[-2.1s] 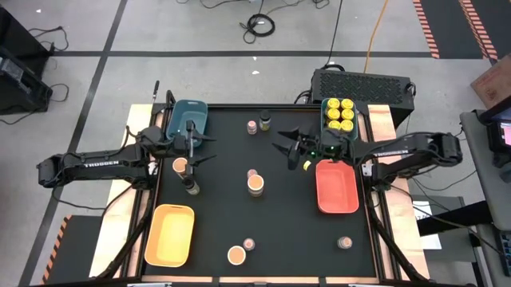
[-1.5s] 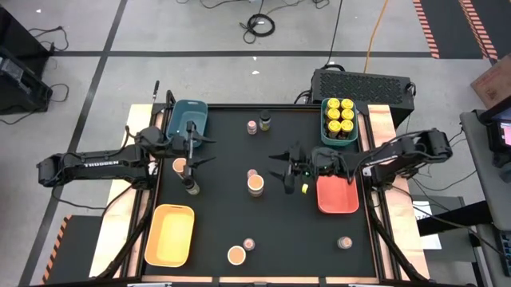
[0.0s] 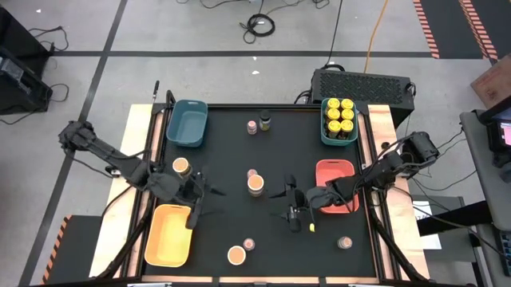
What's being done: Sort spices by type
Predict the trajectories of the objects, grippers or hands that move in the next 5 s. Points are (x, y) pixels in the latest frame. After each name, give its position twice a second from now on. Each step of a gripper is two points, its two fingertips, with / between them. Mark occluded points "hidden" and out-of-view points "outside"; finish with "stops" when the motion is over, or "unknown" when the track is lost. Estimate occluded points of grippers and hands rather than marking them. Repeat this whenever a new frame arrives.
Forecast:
black-lidded spice jar: hidden hidden (191, 185) (191, 185) (191, 185) (191, 185) (204, 180) (207, 140) (200, 115) (195, 112) (195, 112)
left gripper: (226, 194)/(216, 213) (208, 186)/(198, 203) (199, 180)/(191, 196) (197, 178)/(190, 193) (196, 177)/(189, 192) (195, 179)/(189, 190) (207, 175)/(202, 184) (205, 137)/(209, 143) (195, 112)/(205, 116) (190, 110)/(200, 114) (189, 109)/(200, 114)
right gripper: (268, 197)/(271, 214) (269, 197)/(271, 214) (270, 198)/(272, 214) (271, 198)/(272, 214) (271, 198)/(272, 215) (271, 198)/(273, 215) (271, 198)/(273, 215) (271, 197)/(274, 214) (270, 192)/(272, 209) (269, 184)/(270, 201) (267, 181)/(268, 197)

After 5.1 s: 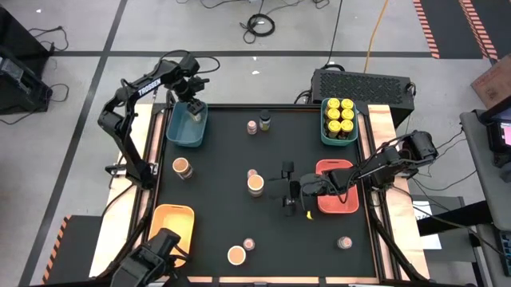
black-lidded spice jar: (265, 120) (265, 120) (265, 120) (265, 120) (265, 120) (265, 120) (265, 120) (265, 120) (265, 118) (256, 111) (216, 122)
left gripper: (189, 109)/(200, 114) (188, 104)/(203, 111) (214, 108)/(227, 115) (240, 120)/(249, 132) (256, 116)/(263, 130) (259, 116)/(264, 129) (260, 115)/(265, 128) (261, 115)/(265, 128) (262, 113)/(265, 123) (253, 106)/(257, 116) (213, 117)/(219, 126)

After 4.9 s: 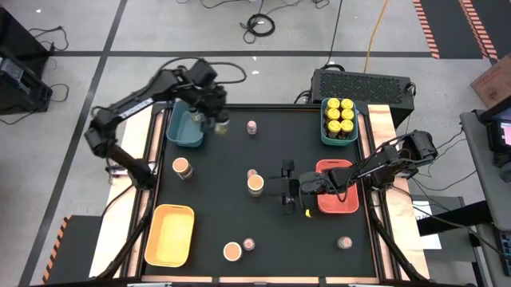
black-lidded spice jar: (221, 123) (197, 121) (193, 122) (191, 124) stops
left gripper: (218, 117)/(224, 127) (193, 116)/(200, 124) (189, 117)/(196, 125) (187, 119)/(194, 127) (183, 119)/(194, 129) (181, 118)/(193, 129) (192, 116)/(203, 127) (224, 142)/(224, 159) (245, 169)/(238, 188) (254, 176)/(245, 195) (258, 175)/(250, 194)
right gripper: (266, 178)/(267, 195) (265, 178)/(266, 195) (265, 178)/(266, 195) (265, 178)/(266, 195) (265, 178)/(266, 195) (265, 178)/(266, 195) (265, 178)/(266, 195) (266, 178)/(267, 195) (267, 188)/(269, 205) (272, 204)/(274, 221) (276, 214)/(278, 231)

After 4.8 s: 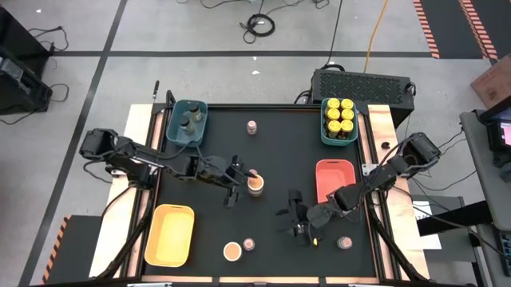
large peach-lidded spice jar: (255, 186) (255, 186) (255, 186) (255, 186) (255, 186) (255, 186) (255, 186) (255, 186) (255, 186) (253, 186) (242, 188)
left gripper: (258, 177)/(248, 196) (259, 172)/(253, 191) (260, 167)/(258, 186) (260, 163)/(262, 182) (258, 160)/(261, 180) (257, 159)/(261, 181) (260, 169)/(260, 190) (260, 173)/(257, 193) (259, 175)/(256, 192) (257, 177)/(252, 193) (247, 180)/(241, 196)

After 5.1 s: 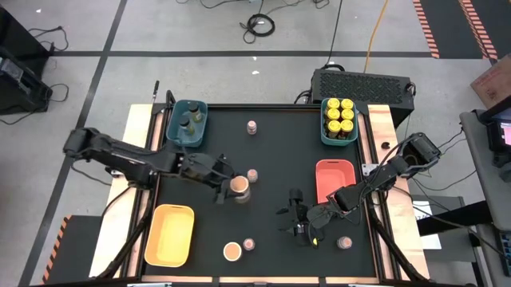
large peach-lidded spice jar: (240, 189) (220, 200) (202, 209) (190, 213) (183, 214) (183, 213) (179, 215) stops
left gripper: (245, 180)/(239, 196) (227, 191)/(221, 205) (210, 201)/(202, 215) (198, 206)/(189, 220) (190, 207)/(180, 222) (191, 206)/(181, 221) (190, 205)/(174, 224) (188, 193)/(171, 211) (185, 178)/(170, 194) (184, 165)/(172, 179) (185, 162)/(181, 176)
right gripper: (276, 212)/(278, 230) (275, 213)/(277, 231) (272, 214)/(276, 231) (270, 211)/(273, 228) (268, 206)/(269, 222) stops

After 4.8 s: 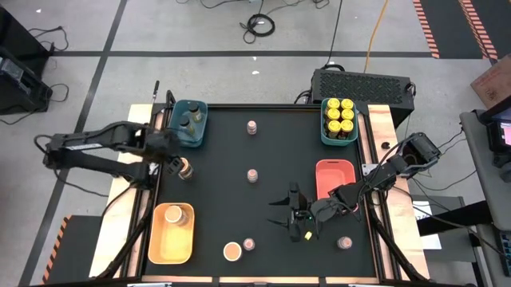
left gripper: (184, 161)/(179, 175) (187, 163)/(184, 178) (186, 163)/(183, 179) (187, 164)/(184, 179) (186, 163)/(183, 178) (188, 163)/(184, 178) (192, 160)/(188, 176) (195, 159)/(191, 174) (193, 162)/(188, 177) (190, 163)/(186, 179) (187, 166)/(184, 182)

